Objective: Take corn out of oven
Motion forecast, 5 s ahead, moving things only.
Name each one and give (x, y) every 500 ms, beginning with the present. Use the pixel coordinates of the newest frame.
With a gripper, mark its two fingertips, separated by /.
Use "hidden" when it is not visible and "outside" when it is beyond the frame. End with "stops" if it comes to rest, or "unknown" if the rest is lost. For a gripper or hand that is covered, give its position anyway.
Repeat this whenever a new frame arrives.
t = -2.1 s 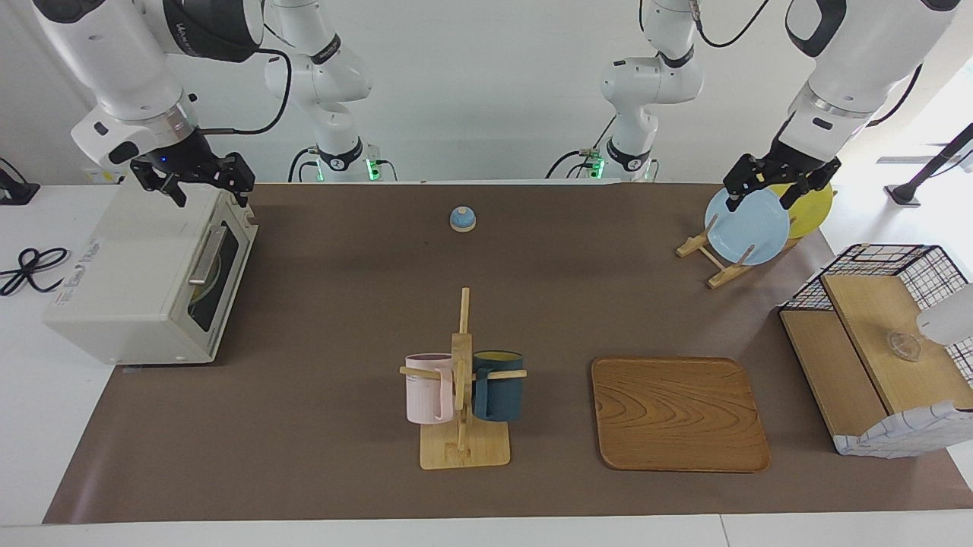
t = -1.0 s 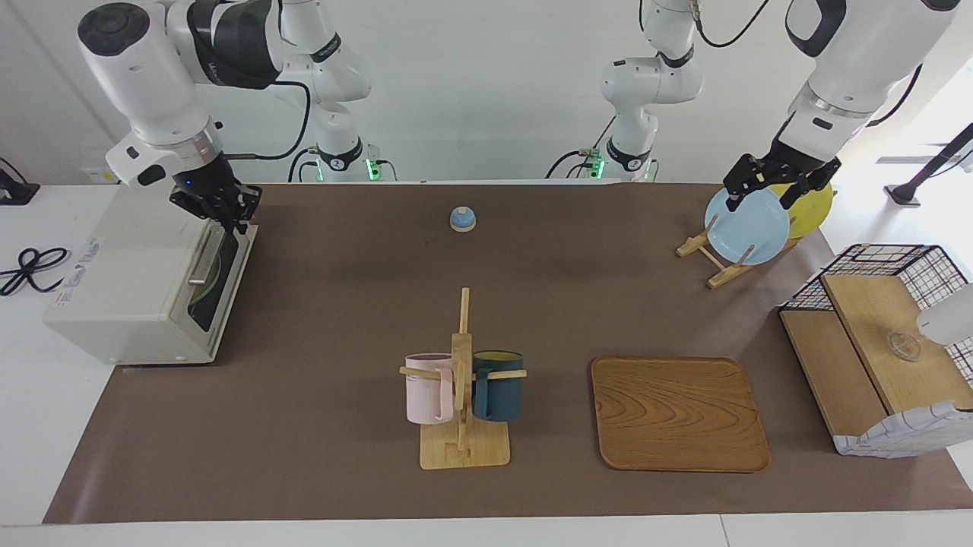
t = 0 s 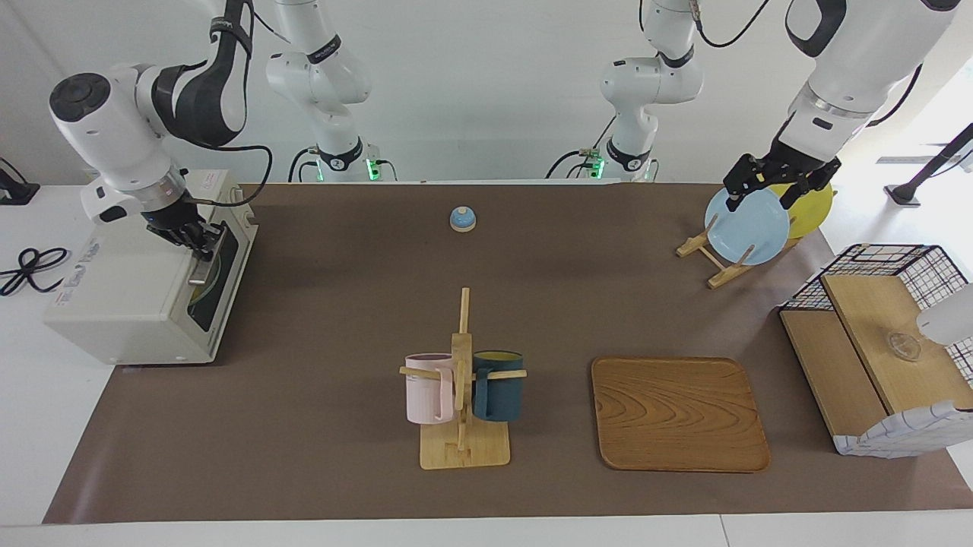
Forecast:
oven door with glass window: (216, 278) (217, 278) (242, 279) (260, 290) (264, 297) stops
light green plate: hidden hidden (196, 277) (204, 277) (208, 279) (212, 281) (213, 281) (214, 281) (227, 286) (293, 289) (386, 292)
yellow corn cob: hidden hidden (198, 272) (208, 272) (217, 273) (223, 275) (222, 278) (220, 280) (234, 285) (291, 289) (372, 293)
robot's right gripper: (206, 256)/(207, 256) (210, 257)/(210, 257) (266, 280)/(267, 280) (297, 302)/(297, 302) (309, 319)/(309, 319) (311, 303)/(311, 303) (246, 285)/(265, 288) (257, 289)/(281, 291) (267, 288)/(280, 289) (334, 278)/(335, 278) (443, 282)/(444, 282)

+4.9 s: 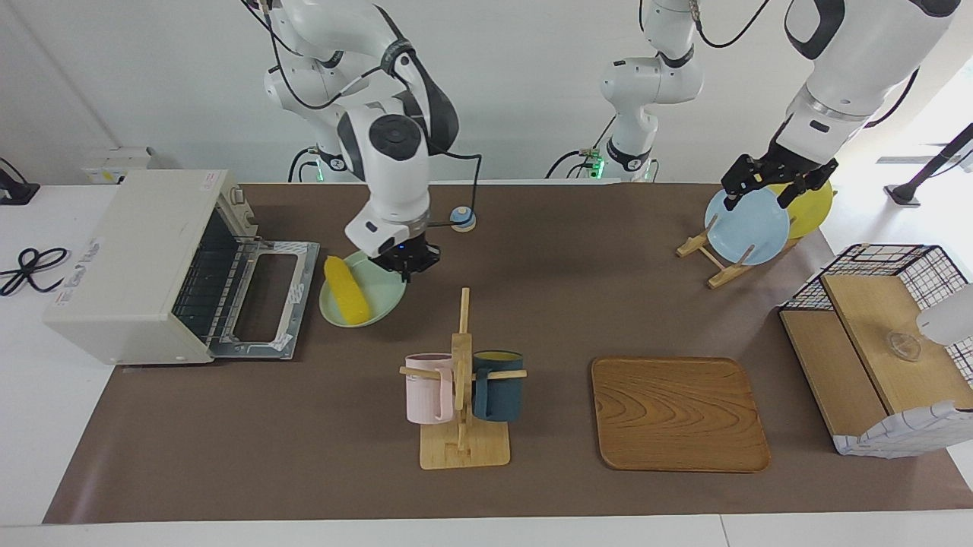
oven door with glass window: (266, 299) (266, 299) (266, 299) (266, 299) (266, 299) (266, 299) (266, 298) (261, 293) (233, 278) (216, 278) (216, 278)
light green plate: (362, 289) (456, 300) (472, 302) stops
yellow corn cob: (347, 290) (446, 300) (470, 302) (473, 302) (473, 302) (473, 302) (476, 304) (477, 304) (479, 306) (527, 314) (614, 355)
robot's left gripper: (732, 206)/(782, 203) (732, 206)/(782, 203) (728, 206)/(778, 203) (681, 211)/(730, 210) (545, 233)/(590, 231) (470, 267)/(510, 266) (454, 306)/(494, 304) (456, 308)/(494, 306) (461, 312)/(485, 310) (514, 319)/(538, 314) (613, 364)/(638, 359)
robot's right gripper: (408, 280)/(409, 280) (502, 301)/(503, 301) (500, 302)/(514, 304) (410, 308)/(411, 308) (354, 317)/(354, 317) (328, 315)/(328, 315) (309, 314)/(309, 314) (299, 303)/(299, 303) (245, 272)/(245, 272) (196, 248)/(197, 248) (198, 205)/(198, 205)

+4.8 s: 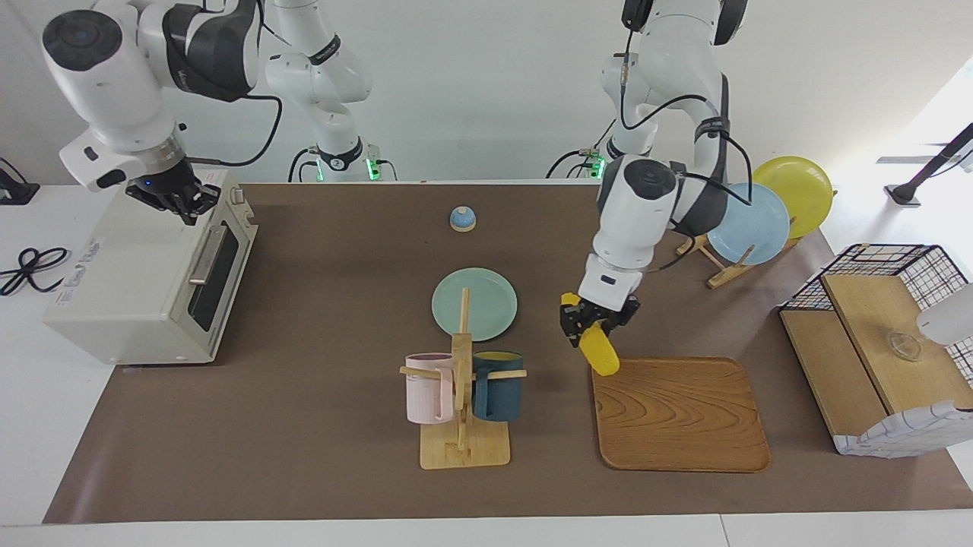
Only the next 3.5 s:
yellow corn cob: (590, 334) (651, 387) (661, 406) stops
robot's left gripper: (575, 345)/(600, 340) (639, 396)/(665, 392) (650, 422)/(676, 421) (654, 414)/(698, 413) (688, 337)/(737, 336) (728, 218)/(779, 215) (729, 182)/(777, 178) (714, 208)/(762, 204)
robot's right gripper: (190, 222)/(190, 222) (207, 203)/(220, 203) (193, 200)/(249, 200) (198, 201)/(254, 200) (191, 201)/(247, 201) (196, 203)/(252, 202) stops

